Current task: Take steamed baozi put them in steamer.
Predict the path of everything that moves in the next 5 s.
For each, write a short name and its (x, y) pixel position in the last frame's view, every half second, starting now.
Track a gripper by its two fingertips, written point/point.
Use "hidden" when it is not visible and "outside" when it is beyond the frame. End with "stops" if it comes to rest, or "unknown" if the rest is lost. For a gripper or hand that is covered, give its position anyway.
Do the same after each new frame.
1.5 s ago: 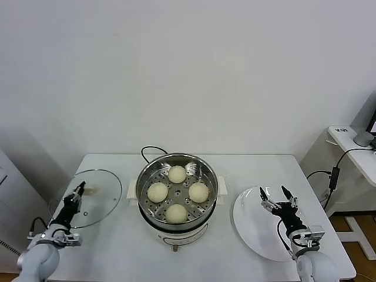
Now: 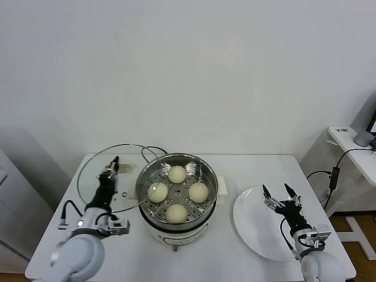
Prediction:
glass lid with white handle: (120, 177) (142, 177) (160, 178) (171, 182) (177, 185) stops
robot's left gripper: (115, 158)/(115, 159) (139, 157)/(139, 158) (156, 157)/(156, 158) (170, 161)/(171, 163) (175, 165)/(175, 166) (175, 167)/(175, 168) (174, 169)/(174, 170) (171, 169)/(173, 178) (166, 153)/(183, 175) (116, 147)/(141, 155) (85, 171)/(109, 173)

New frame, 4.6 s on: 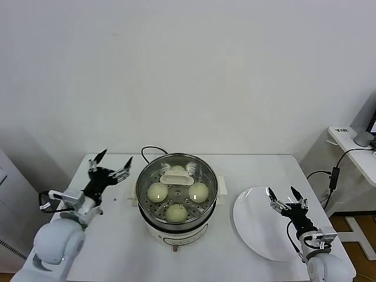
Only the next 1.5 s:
robot's left gripper: (108, 151)/(132, 158) (83, 175)/(106, 177) (79, 185)/(102, 186) (81, 187)/(103, 188)

